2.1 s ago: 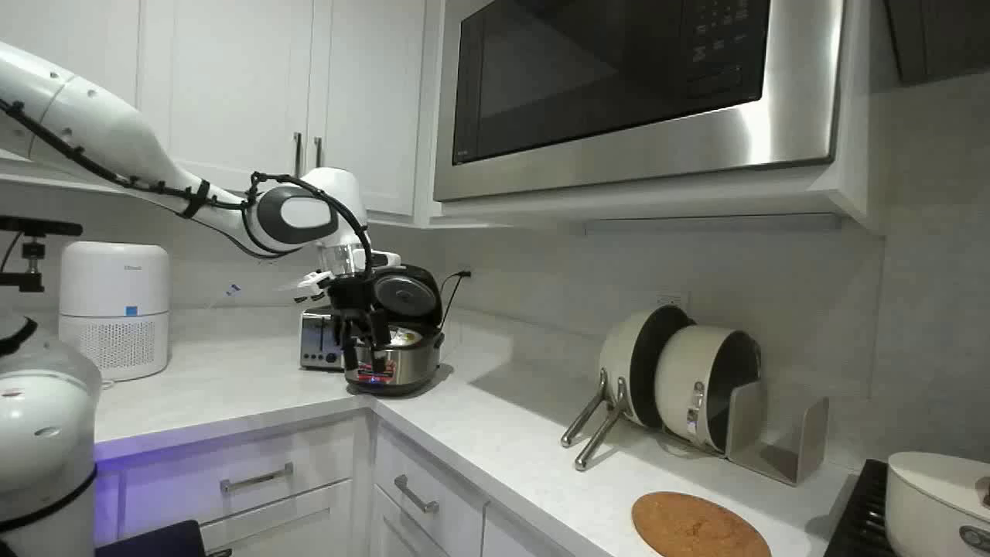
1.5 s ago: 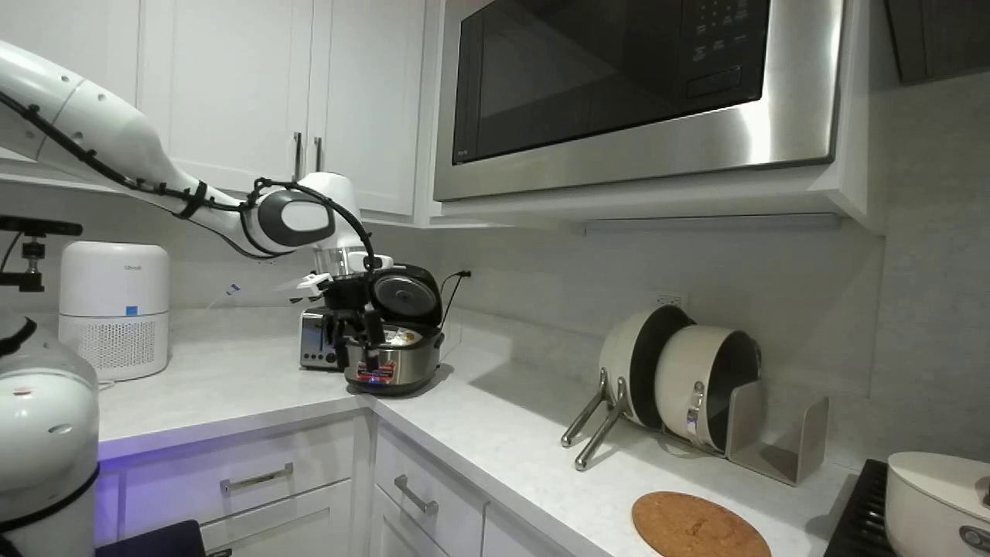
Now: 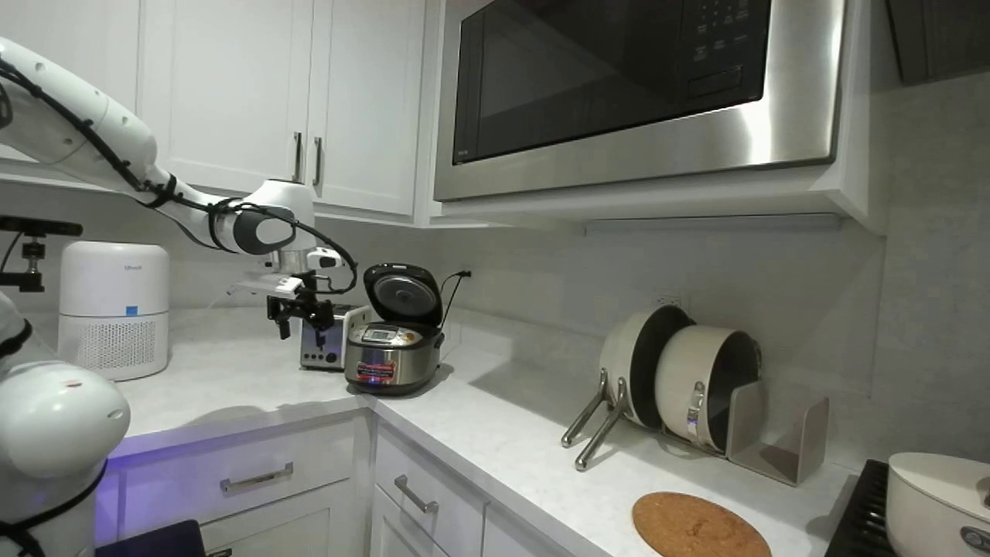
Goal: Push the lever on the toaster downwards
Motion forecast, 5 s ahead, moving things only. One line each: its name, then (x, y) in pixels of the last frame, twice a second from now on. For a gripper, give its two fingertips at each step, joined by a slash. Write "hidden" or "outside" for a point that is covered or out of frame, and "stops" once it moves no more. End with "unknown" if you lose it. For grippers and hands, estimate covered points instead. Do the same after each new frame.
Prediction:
gripper: (321, 344)/(289, 338) (316, 330)/(281, 327) (303, 322)/(286, 322) (300, 315)/(299, 315) (302, 317)/(301, 317) (310, 311)/(309, 311) (314, 307)/(312, 307) (315, 314)/(313, 314) (315, 315)/(314, 315) stops

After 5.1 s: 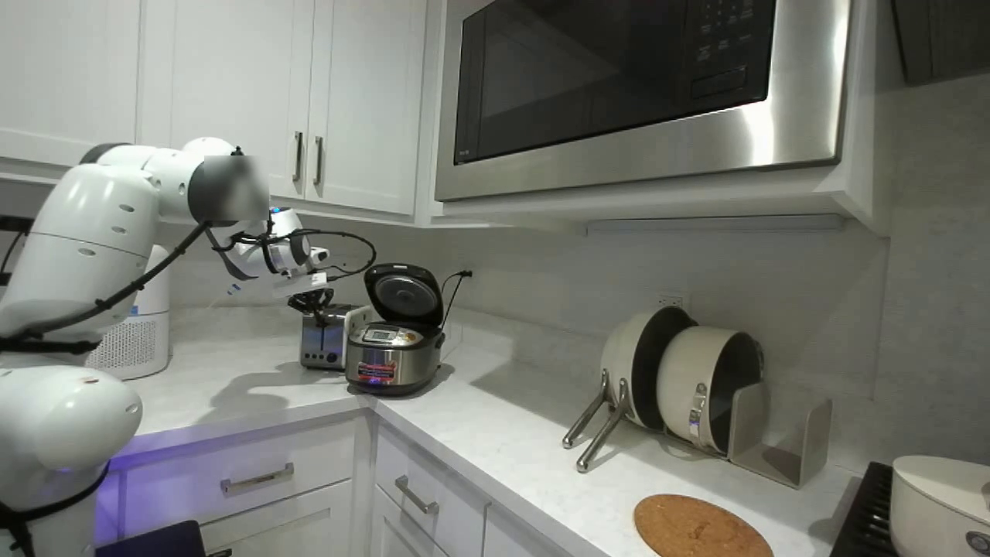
black toaster lever: (319, 323) (319, 326) (320, 329) (320, 332) (320, 338) (320, 341) stops
gripper: (321, 319)/(320, 320) (325, 320)/(323, 320) (325, 324)/(324, 325) (325, 329)/(324, 329) (324, 335)/(323, 336) (324, 339)/(323, 339) stops

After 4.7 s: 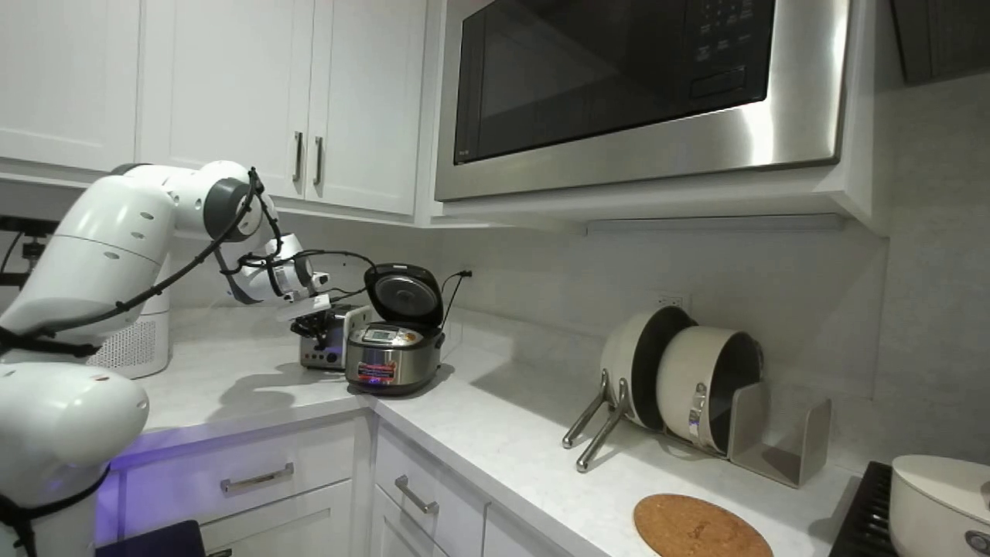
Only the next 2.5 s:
gripper: (323, 344)/(322, 344) (322, 345)/(321, 346) (323, 348)/(318, 350) (335, 343)/(312, 350) (345, 307)/(317, 316) (341, 271)/(311, 279)

